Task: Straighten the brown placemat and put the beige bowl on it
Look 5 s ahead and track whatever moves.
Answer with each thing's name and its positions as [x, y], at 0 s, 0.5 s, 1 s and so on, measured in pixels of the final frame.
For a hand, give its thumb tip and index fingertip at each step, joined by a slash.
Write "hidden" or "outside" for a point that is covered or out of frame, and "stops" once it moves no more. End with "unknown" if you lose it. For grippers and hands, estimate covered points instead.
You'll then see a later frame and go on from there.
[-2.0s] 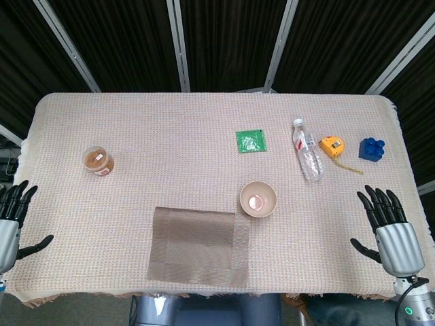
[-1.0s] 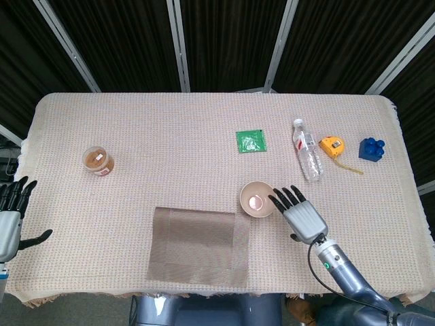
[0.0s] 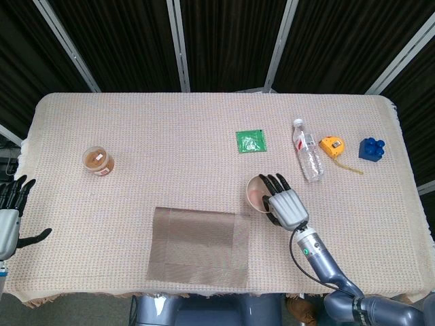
beige bowl: [264, 194] [325, 200] [340, 209] [338, 214] stops
left robot hand: [50, 230]/[35, 180] [54, 234]/[38, 183] [55, 235]/[39, 183] [64, 239]/[55, 191] [96, 256]/[100, 225] [129, 275]/[138, 261] [145, 280]/[154, 268] [151, 280]/[159, 269] [154, 276]/[159, 270] [157, 276]/[161, 271] [160, 268]/[163, 265]
right robot hand: [268, 215]/[266, 207] [328, 221]/[327, 214] [342, 233]/[339, 211] [344, 238]/[343, 192] [354, 233]/[365, 184] [361, 231]/[375, 182] [363, 230]/[379, 180] [365, 230]/[381, 179] stops

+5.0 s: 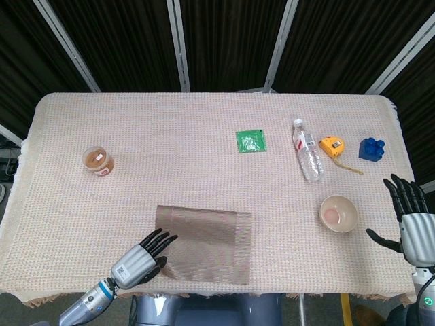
brown placemat: [203, 244] [201, 241] [200, 214] [185, 204] stops
left robot hand: [160, 268]/[163, 265] [171, 228]/[174, 224] [149, 160]/[150, 156] [116, 162]/[112, 133] [86, 186]/[69, 137] [63, 214]/[43, 164] [58, 219]/[38, 169] [60, 220]/[39, 169] [60, 220]/[41, 170] stops
right robot hand: [367, 230]/[384, 179] [368, 229]/[385, 179] [370, 228]/[387, 177] [360, 230]/[371, 181] [329, 244]/[319, 198] [296, 255]/[268, 220] [258, 254]/[233, 232] [238, 252]/[216, 233] [234, 250]/[212, 230] [236, 249]/[214, 228] [234, 248]/[220, 234]

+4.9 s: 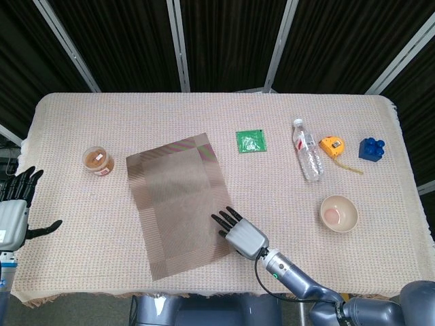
brown placemat: [186, 204] [186, 207] [223, 219] [245, 210] [250, 202] stops
left robot hand: [61, 221]/[43, 170] [63, 222]/[44, 171] [67, 226]/[51, 175] [66, 227]/[51, 176] [68, 226]/[55, 176] [94, 227]/[95, 183] [148, 222]/[160, 203] [164, 217]/[177, 200] [175, 219]/[186, 206] [180, 221]/[189, 210] [184, 223]/[193, 214]
right robot hand: [235, 248]/[220, 232] [232, 250]/[224, 240] [280, 241]/[274, 232] [293, 212]/[287, 203] [308, 197]/[291, 168] [350, 215]/[353, 168] [359, 229]/[377, 179] stops

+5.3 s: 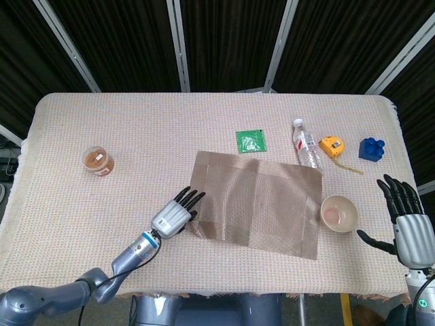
beige bowl: [338, 214] [338, 214] [338, 214] [338, 214] [338, 214] [338, 214] [338, 214] [338, 214] [338, 214] [330, 210] [290, 205]
brown placemat: [254, 204] [254, 203] [216, 206] [201, 214] [195, 216] stops
left robot hand: [186, 225]/[194, 216] [185, 220]/[192, 211] [142, 224]/[149, 215] [130, 245]/[137, 236] [123, 248]/[131, 238] [105, 258]/[122, 222] [84, 236]/[82, 187] [72, 227]/[59, 175] [72, 231]/[61, 179] stops
right robot hand: [358, 231]/[377, 180] [358, 232]/[378, 181] [355, 234]/[375, 182] [353, 237]/[372, 185] [353, 237]/[372, 186] [352, 237]/[367, 186] [340, 243]/[347, 193] [334, 246]/[337, 200] [333, 241]/[335, 219] [325, 233]/[328, 223] [292, 226]/[291, 217]

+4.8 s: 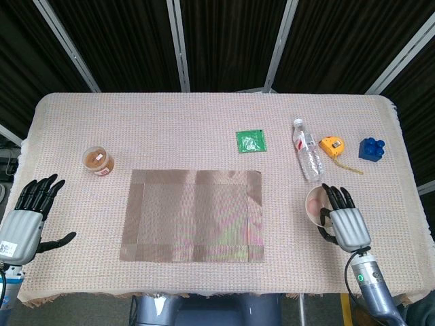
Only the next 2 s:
beige bowl: [323, 206] [241, 204] [203, 204] [205, 206] [207, 205]
left robot hand: [75, 234]/[65, 181] [72, 230]/[60, 177] [65, 221]/[49, 168] [67, 220]/[52, 168] [69, 221]/[56, 169]
right robot hand: [319, 228]/[323, 223] [251, 223]/[244, 209] [212, 219]/[204, 207] [215, 222]/[203, 205] [230, 225]/[199, 189]

